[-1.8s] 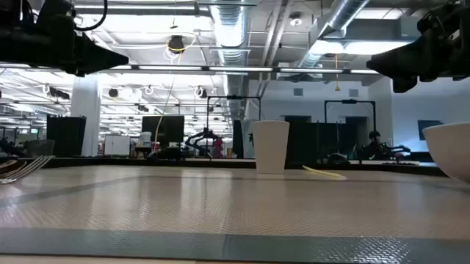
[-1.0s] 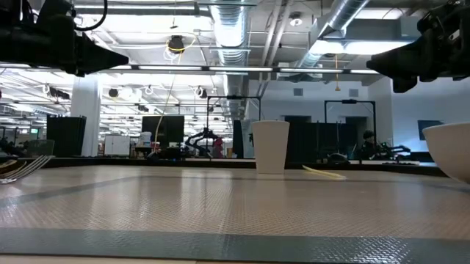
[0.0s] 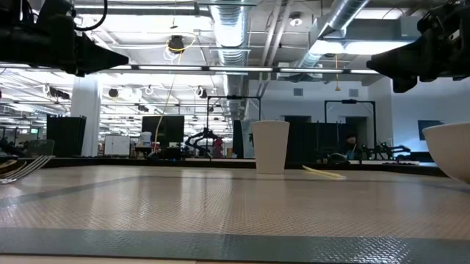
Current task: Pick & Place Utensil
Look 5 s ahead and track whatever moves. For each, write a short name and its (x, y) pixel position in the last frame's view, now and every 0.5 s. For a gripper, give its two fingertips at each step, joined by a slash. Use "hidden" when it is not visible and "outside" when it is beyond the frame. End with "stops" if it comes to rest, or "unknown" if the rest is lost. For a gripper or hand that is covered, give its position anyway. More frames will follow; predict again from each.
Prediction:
robot's left gripper: (128, 61)/(128, 60) (128, 61)/(128, 60) (128, 60)/(128, 60) (128, 61)/(128, 60) (128, 61)/(128, 60) (128, 60)/(128, 59) (125, 31)/(125, 30) (140, 1)/outside (166, 12)/(165, 2) stops
robot's right gripper: (369, 57)/(365, 62) (369, 57)/(365, 62) (369, 57)/(365, 62) (369, 57)/(365, 62) (369, 57)/(365, 62) (370, 32)/(366, 41) (367, 33)/(364, 40) outside/(342, 3) (391, 67)/(395, 78) (437, 102)/(451, 108) (450, 142)/(457, 142)

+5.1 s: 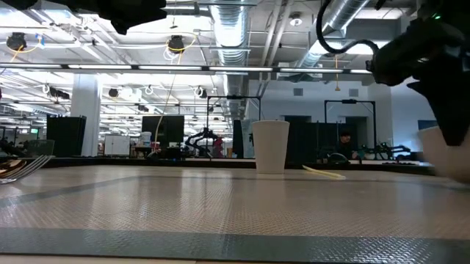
white ribbed bowl: (454, 153) (320, 83) (286, 110) (318, 96) (314, 109) (310, 120) (305, 131) (308, 135) (312, 137) stops
robot's left gripper: (166, 14)/(165, 5) (166, 15)/(166, 6) (166, 15)/(166, 6) (166, 16)/(165, 7) (166, 16)/(165, 7) (166, 16)/(165, 7) (166, 16)/(165, 7) (167, 18)/(166, 8) (174, 34)/(175, 27) (180, 49)/(184, 43) (182, 67)/(187, 63)
robot's right gripper: (454, 141)/(456, 141) (311, 44)/(311, 45) (302, 85)/(302, 86) (360, 72)/(358, 73) (359, 77)/(347, 83) (338, 80)/(333, 84) outside/(313, 32) outside outside (300, 40)/(297, 44) (291, 57)/(290, 60)

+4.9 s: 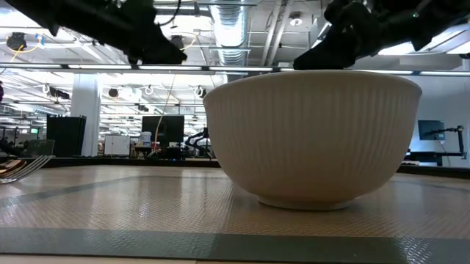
orange-handled fork: (19, 172) (19, 172) (19, 172) (19, 172) (19, 172) (19, 172) (19, 172) (27, 174) (68, 77) (184, 13) (242, 31)
robot's left gripper: (182, 62)/(186, 59) (186, 47)/(187, 36) outside (104, 87)/(104, 74) outside outside outside outside (89, 66)/(89, 66) (175, 21)/(175, 20) outside
robot's right gripper: (292, 61)/(291, 64) (283, 60)/(283, 63) (284, 54)/(283, 58) (283, 53)/(282, 57) (284, 53)/(283, 57) (285, 52)/(283, 56) (285, 51)/(284, 55) (285, 52)/(284, 56) (285, 51)/(283, 55) (284, 48)/(282, 52) (288, 51)/(285, 55)

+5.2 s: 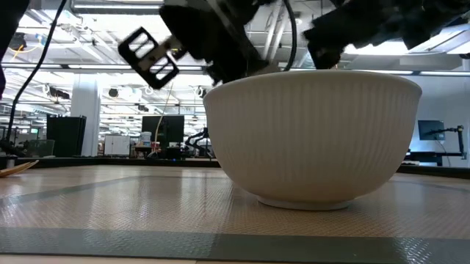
orange-handled fork: (240, 43) (247, 58) (248, 64) (244, 71) (225, 75) stops
green-handled spoon: (9, 171) (9, 171) (9, 171) (9, 171) (9, 171) (9, 171) (9, 171) (9, 171) (9, 171) (9, 171) (27, 149)
robot's left gripper: (216, 13)/(217, 13) (207, 21)/(208, 20) (217, 45)/(218, 44) (229, 54)/(243, 44) (235, 55)/(250, 43) outside outside (13, 105)/(9, 98) outside outside outside
robot's right gripper: (309, 25)/(301, 34) (346, 67)/(332, 76) (353, 104)/(337, 113) (348, 110)/(334, 119) (348, 110)/(333, 119) (321, 90)/(311, 100) (302, 65)/(293, 74) (304, 61)/(295, 70) (307, 59)/(298, 68) stops

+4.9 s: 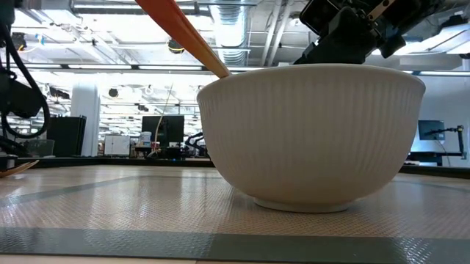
green-handled spoon: (9, 171) (101, 63) (176, 37) (213, 33) (222, 35) (231, 37) (264, 39) (334, 42) (404, 45) (389, 58) (392, 67)
robot's left gripper: outside (113, 64)/(113, 64) (184, 35)/(184, 34) (214, 35)/(214, 35) (215, 36)/(215, 35) (215, 35)/(216, 32) (217, 29)/(218, 25) (223, 1)/outside (222, 1)/outside (216, 2)/outside (214, 1)/outside
robot's right gripper: (307, 59)/(298, 68) (270, 33)/(265, 42) (245, 13)/(244, 21) (221, 34)/(223, 39) (207, 49)/(211, 52) (213, 57)/(213, 57) (247, 49)/(247, 49) (352, 49)/(352, 49) outside (387, 55)/(387, 55) (383, 85)/(383, 85)

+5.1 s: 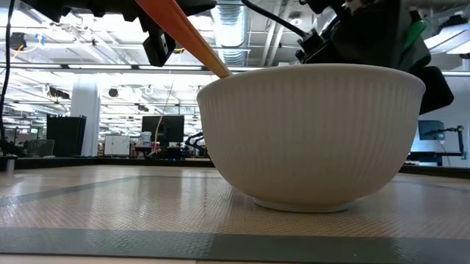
orange-handled fork: (223, 74) (225, 74) (232, 73) (240, 71) (248, 70) (257, 69) (266, 68) stops
green-handled spoon: (392, 70) (389, 78) (404, 81) (411, 91) (412, 92) (410, 92) stops
robot's left gripper: (214, 1)/outside (214, 2)/outside (214, 2)/outside (214, 2)/outside (214, 2)/outside (214, 2)/outside (214, 2)/outside (214, 2)/outside (218, 9)/(217, 4) (216, 15)/(216, 10) (216, 15)/(216, 10)
robot's right gripper: (382, 84)/(382, 84) (375, 81)/(381, 91) (391, 70)/(398, 83) (466, 45)/outside outside/(414, 8) outside/(387, 9) outside/(321, 2) (271, 54)/(272, 57) (269, 112)/(270, 113) (269, 125)/(270, 124) (270, 125)/(270, 125)

